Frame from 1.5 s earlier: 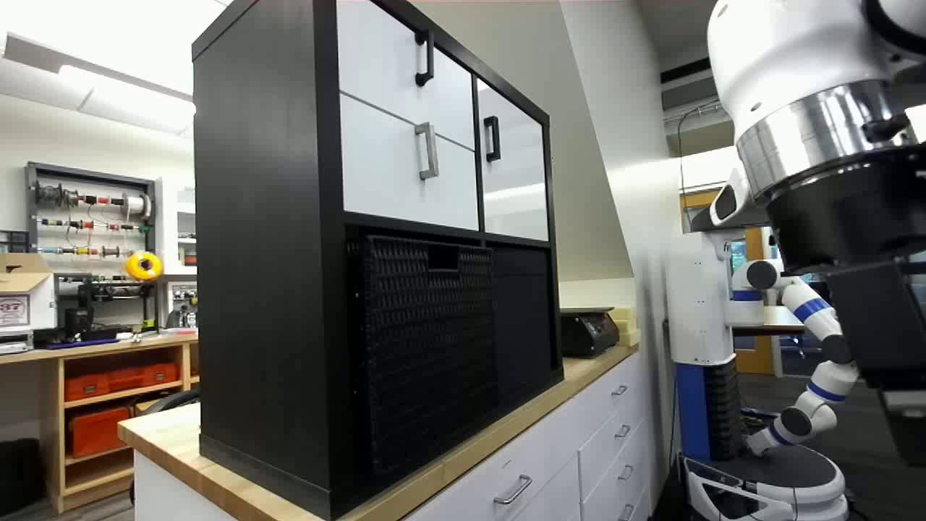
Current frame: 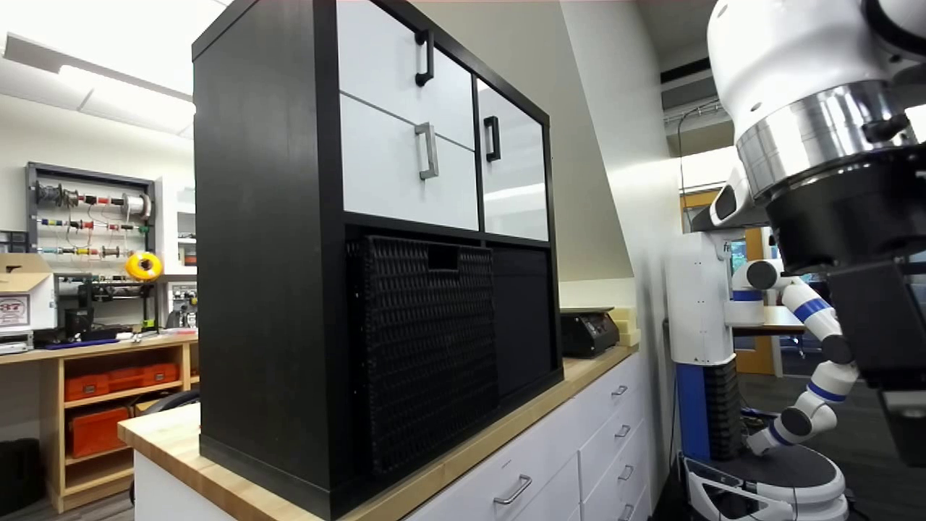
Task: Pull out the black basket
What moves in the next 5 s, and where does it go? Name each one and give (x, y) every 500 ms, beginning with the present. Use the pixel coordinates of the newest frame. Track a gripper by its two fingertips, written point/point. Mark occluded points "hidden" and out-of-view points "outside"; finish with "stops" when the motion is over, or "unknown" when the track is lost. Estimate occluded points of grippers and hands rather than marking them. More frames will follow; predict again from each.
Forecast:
gripper: (921, 434)/outside (875, 416)/(879, 448) (744, 365)/(740, 390) (629, 327)/(631, 346) (578, 325)/(579, 343) (577, 324)/(578, 343) (565, 314)/(568, 332) (523, 279)/(534, 296) (478, 254)/(494, 275) (436, 238)/(463, 267) (417, 212)/(450, 247)

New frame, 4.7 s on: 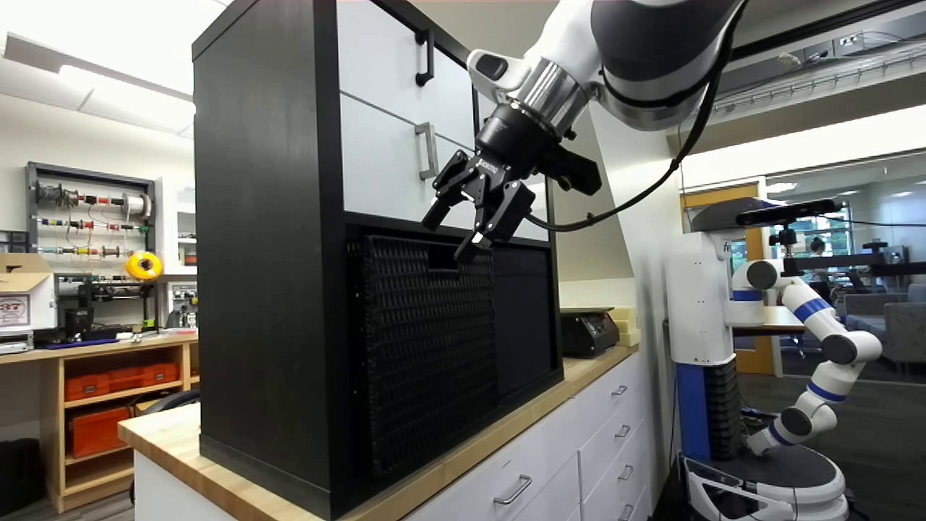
black woven basket: (411, 349) (411, 349) (411, 349) (411, 349) (411, 349) (412, 349) (413, 349) (414, 349) (424, 349) (435, 351) (443, 356)
gripper: (428, 229)/(458, 260) (412, 210)/(444, 246) (399, 230)/(427, 268) (387, 221)/(413, 259) (387, 231)/(412, 269) (389, 243)/(413, 280) (390, 256)/(404, 279) (393, 260)/(397, 266) (410, 260)/(413, 263) (430, 260)/(433, 262) (456, 257)/(461, 260)

